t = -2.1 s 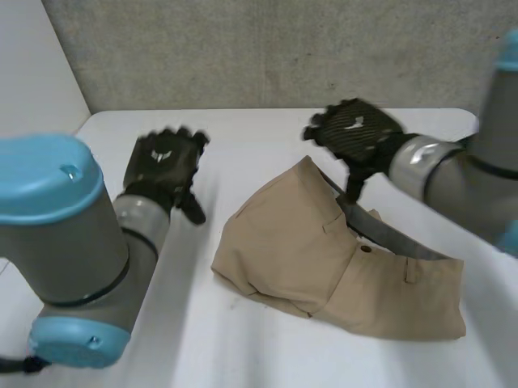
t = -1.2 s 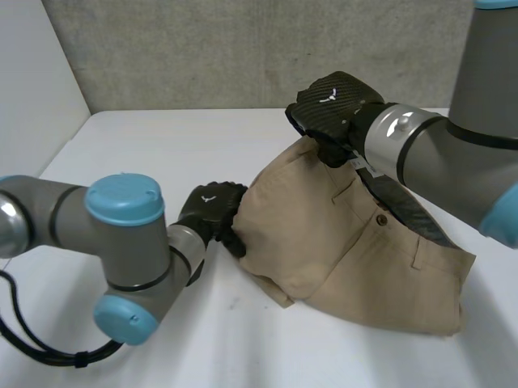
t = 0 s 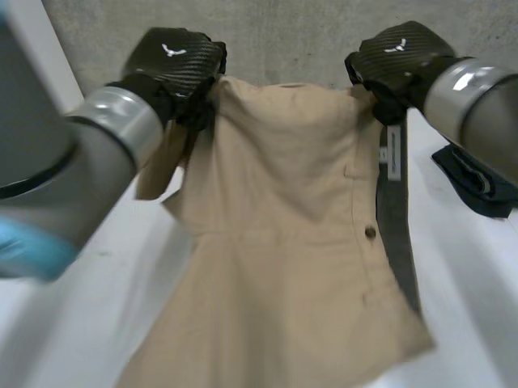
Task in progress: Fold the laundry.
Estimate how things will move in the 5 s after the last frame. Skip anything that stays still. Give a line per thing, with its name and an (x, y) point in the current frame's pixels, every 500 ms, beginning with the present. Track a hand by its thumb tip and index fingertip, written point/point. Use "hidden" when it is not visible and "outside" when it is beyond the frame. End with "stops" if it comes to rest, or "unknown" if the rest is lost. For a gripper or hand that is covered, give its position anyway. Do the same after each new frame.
khaki shorts: (277, 247) (263, 214) (262, 217) (264, 218) (268, 223) (273, 227) (276, 229) (277, 227) (277, 226) (299, 249) (305, 235)
left robot hand: (204, 121)/(221, 73) (203, 148)/(216, 71) (191, 270)/(208, 201) (188, 341)/(208, 276) (180, 328)/(202, 265) (172, 314)/(196, 253) (170, 312)/(193, 250) (181, 317)/(202, 258) (197, 314)/(214, 267) (208, 266)/(227, 225) (236, 182)/(246, 151)
right robot hand: (380, 113)/(355, 82) (371, 158)/(346, 93) (380, 233)/(338, 183) (383, 243)/(349, 210) (386, 248)/(358, 219) (390, 254)/(366, 227) (393, 257)/(375, 231) (395, 258)/(380, 231) (397, 262)/(382, 234) (417, 286)/(389, 251) (426, 230)/(407, 197)

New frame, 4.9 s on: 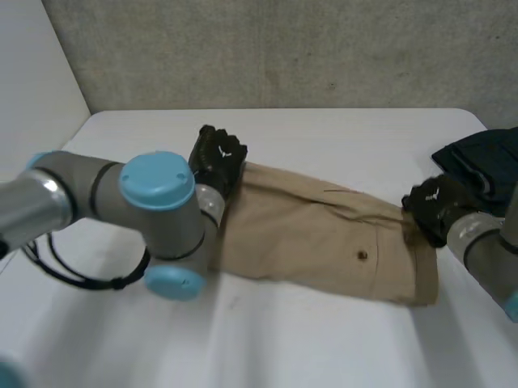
left robot hand: (233, 184)/(244, 152) (238, 176)/(249, 142) (226, 179)/(241, 132) (211, 197)/(227, 136) (205, 208)/(222, 141) (205, 208)/(222, 141) (205, 208)/(221, 141) (203, 222)/(219, 155) (202, 236)/(217, 169) (189, 231)/(200, 160) (173, 220)/(180, 146)
right robot hand: (429, 238)/(407, 205) (418, 214)/(405, 171) (412, 211)/(402, 165) (410, 208)/(403, 187) (407, 213)/(402, 194) (394, 219)/(393, 205) (414, 213)/(413, 203) (408, 249)/(401, 226) (402, 285)/(390, 250) (367, 278)/(351, 241) (325, 260)/(304, 224)

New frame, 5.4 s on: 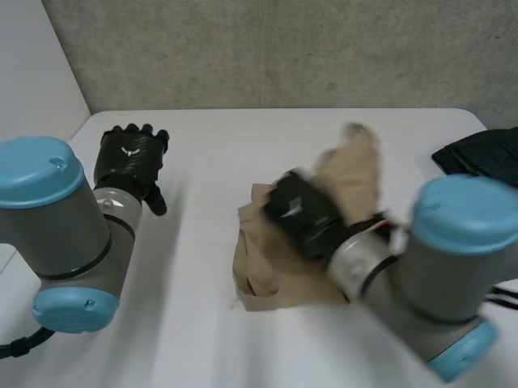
khaki shorts: (306, 232) (296, 239) (287, 245) (278, 252) (278, 252) (278, 252) (277, 252) (275, 252) (275, 251) (275, 251) (281, 238)
left robot hand: (160, 212)/(163, 135) (187, 233)/(191, 158) (214, 254)/(219, 182) (240, 276)/(247, 205) (233, 252)/(242, 175) (226, 228)/(238, 144) (223, 219)/(236, 133) (223, 221)/(236, 134) (256, 237)/(286, 147) stops
right robot hand: (291, 245)/(267, 210) (304, 251)/(280, 207) (317, 257)/(292, 205) (330, 263)/(305, 202) (334, 274)/(312, 208) (337, 286)/(319, 214) (326, 297)/(304, 225) (307, 307)/(275, 239) (306, 302)/(274, 236) (313, 310)/(281, 243) (314, 282)/(288, 227)

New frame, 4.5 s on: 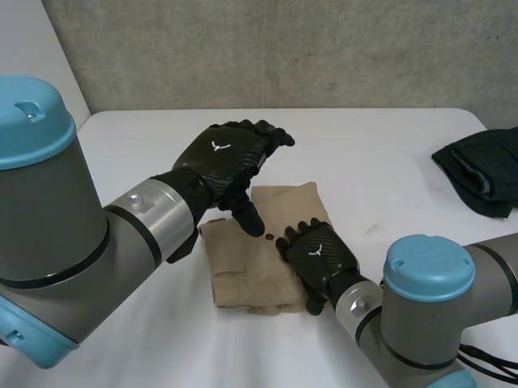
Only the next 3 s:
khaki shorts: (275, 251) (281, 238) (287, 225) (333, 189) (406, 137) (474, 142) (486, 149)
left robot hand: (258, 232)/(291, 142) (256, 233)/(288, 144) (254, 235)/(285, 146) (252, 235)/(282, 147) (250, 234)/(279, 146) (244, 232)/(271, 148) (243, 232)/(269, 148)
right robot hand: (313, 310)/(281, 243) (314, 282)/(288, 227) (315, 254)/(295, 212) (363, 205)/(345, 167) (442, 142)/(423, 104) outside outside

